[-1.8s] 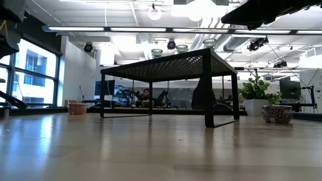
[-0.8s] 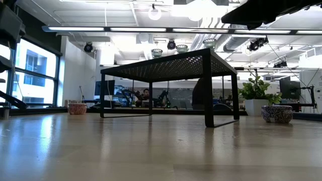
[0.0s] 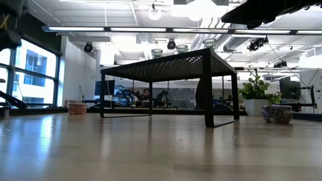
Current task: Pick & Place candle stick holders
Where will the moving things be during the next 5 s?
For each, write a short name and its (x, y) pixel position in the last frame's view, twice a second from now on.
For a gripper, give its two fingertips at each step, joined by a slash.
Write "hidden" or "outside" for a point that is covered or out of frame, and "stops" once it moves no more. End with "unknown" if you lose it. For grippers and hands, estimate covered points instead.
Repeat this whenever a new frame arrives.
black patterned candle tin: hidden (52, 48) (118, 44) (130, 56) (136, 58) (137, 61) stops
robot's left gripper: outside (81, 42)/(72, 30) (121, 47)/(124, 42) (131, 60)/(136, 55) (137, 63)/(142, 58) (139, 67)/(144, 62) (138, 68)/(143, 61) (138, 68)/(143, 62) (138, 68)/(143, 62) (142, 64)/(147, 58) (141, 64)/(145, 59)

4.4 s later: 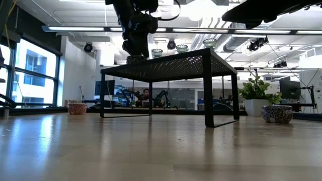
robot's left gripper: (142, 65)/(147, 58) (141, 64)/(146, 59) (136, 56)/(136, 50) (137, 16)/(136, 13) (117, 18)/(117, 18) (109, 37)/(109, 37) (96, 40)/(96, 40) (92, 41)/(92, 41) stops
robot's right gripper: (221, 18)/(221, 18) (221, 18)/(221, 18) (221, 18)/(221, 18) (222, 18)/(222, 18) (222, 19)/(222, 19) (220, 20)/(220, 20) (238, 27)/(238, 27) (269, 79)/(269, 79) (274, 99)/(287, 101) (267, 104)/(282, 104) (269, 116)/(281, 113)

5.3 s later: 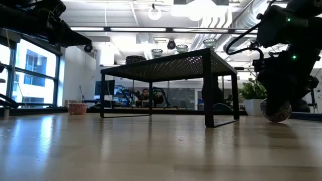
purple patterned candle tin: (276, 110) (272, 90) (268, 71) hidden (163, 41) (165, 47) (165, 53) (164, 54) stops
robot's right gripper: (268, 116)/(280, 113) (266, 111)/(277, 112) (265, 85)/(273, 95) outside/(231, 14) (156, 3)/(167, 22) (155, 45)/(166, 57) (157, 51)/(169, 61) (157, 52)/(169, 61) (156, 48)/(165, 54) (182, 48)/(183, 51) (168, 55)/(169, 55)

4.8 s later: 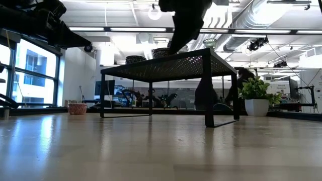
pink patterned candle tin: (77, 109) (77, 109) (77, 109) (77, 109) (77, 109) (77, 109) (77, 109) (77, 109) (77, 109) (79, 109) (76, 100)
robot's left gripper: (91, 44)/(91, 44) (91, 44)/(91, 44) (85, 60)/(85, 60) (91, 83)/(91, 83) (85, 79)/(85, 79) (76, 94)/(81, 96) (76, 100)/(84, 102) (74, 104)/(83, 106) (74, 105)/(83, 107) (74, 109)/(80, 112) (71, 107)/(76, 110)
robot's right gripper: (171, 54)/(171, 54) (165, 54)/(166, 54) (176, 25)/(176, 25) (183, 15)/(183, 15) outside (207, 0)/(207, 0) outside outside outside outside outside

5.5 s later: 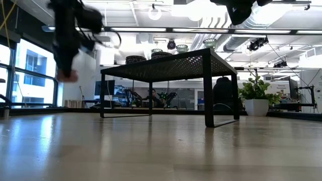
pink patterned candle tin: (67, 76) (55, 57) (92, 82) (116, 97) (140, 113) (150, 119) (150, 119) (150, 119) (150, 119) (151, 119) (156, 100)
robot's left gripper: (66, 79)/(68, 79) (56, 64)/(52, 55) (93, 89)/(82, 82) (142, 104)/(143, 102) (148, 109)/(155, 102) (150, 53)/(151, 25) (120, 78)/(126, 61) (113, 81)/(118, 78) (106, 91)/(107, 91) stops
robot's right gripper: outside outside outside outside outside outside outside (164, 41)/(167, 57) (131, 91)/(143, 94) (136, 118)/(146, 110) (142, 129)/(149, 121)

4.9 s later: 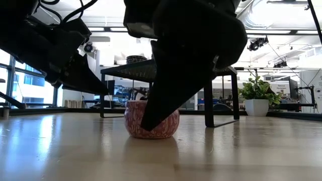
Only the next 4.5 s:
pink patterned candle tin: (152, 119) (172, 22) (185, 28) (192, 49) (193, 52) (192, 53) stops
robot's left gripper: (106, 92)/(107, 91) (106, 91)/(107, 91) (107, 89)/(109, 89) (107, 90)/(108, 90) (107, 90)/(108, 90) (107, 91)/(108, 91) (107, 91)/(108, 90) (107, 91)/(108, 90) (103, 93)/(104, 92) (98, 84)/(98, 83)
robot's right gripper: (142, 130)/(149, 120) (145, 5)/(154, 36) (181, 44)/(194, 49) (184, 52)/(198, 56) (183, 59)/(198, 62) (182, 59)/(197, 62) (181, 59)/(196, 61) (183, 46)/(197, 50) (213, 23)/(217, 27) (246, 24)/(246, 24)

